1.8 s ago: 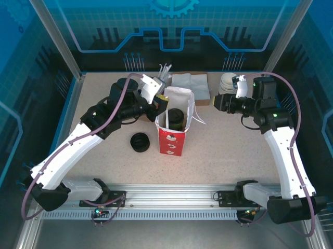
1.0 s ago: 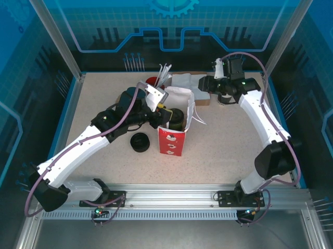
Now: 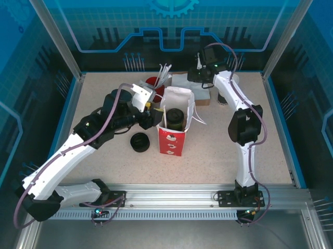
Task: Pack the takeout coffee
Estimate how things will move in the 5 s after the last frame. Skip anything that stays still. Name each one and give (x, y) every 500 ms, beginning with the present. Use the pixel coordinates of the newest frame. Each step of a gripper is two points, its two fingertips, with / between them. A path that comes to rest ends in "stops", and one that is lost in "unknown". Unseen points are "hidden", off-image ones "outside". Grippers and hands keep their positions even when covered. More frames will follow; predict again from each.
white paper napkin: (190, 87) (190, 87) (190, 87) (190, 86) (190, 85) (190, 80) (193, 65) (193, 54) (185, 58) (175, 74) (172, 91)
robot's left gripper: (153, 105)/(163, 112) (142, 102)/(155, 110) (139, 102)/(154, 110) (139, 103)/(153, 110) (138, 103)/(153, 111) (138, 104)/(153, 112) (137, 104)/(152, 112) (139, 104)/(155, 111) (144, 105)/(160, 110) (147, 105)/(161, 107) (152, 105)/(161, 106)
robot's right gripper: (190, 78)/(197, 78) (187, 85)/(195, 86) (186, 86)/(194, 86) (186, 89)/(194, 89) (188, 89)/(192, 89) (190, 82)/(192, 82) (197, 60)/(197, 60) (201, 49)/(201, 49) (195, 56)/(195, 56) (183, 74)/(183, 74) (181, 88)/(181, 89)

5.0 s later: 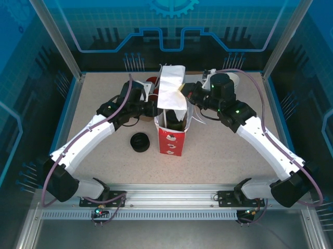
white paper napkin: (172, 91) (171, 102) (173, 108) (174, 109) (173, 111) (174, 113) (176, 114) (176, 116) stops
robot's left gripper: (152, 105)/(161, 106) (154, 105)/(160, 106) (155, 105)/(160, 106) (155, 105)/(160, 106) (156, 106)/(161, 106) (156, 106)/(161, 106) (156, 106)/(161, 106) (155, 106)/(164, 106) (155, 98)/(167, 99) (122, 87)/(140, 85) (95, 118)/(114, 113)
robot's right gripper: (181, 89)/(181, 89) (180, 101)/(180, 101) (182, 107)/(182, 107) (183, 110)/(183, 110) (182, 113)/(182, 113) (184, 115)/(184, 115) (184, 114)/(186, 115) (180, 106)/(186, 107) (184, 99)/(189, 100) (222, 93)/(232, 96) (228, 121)/(247, 123)

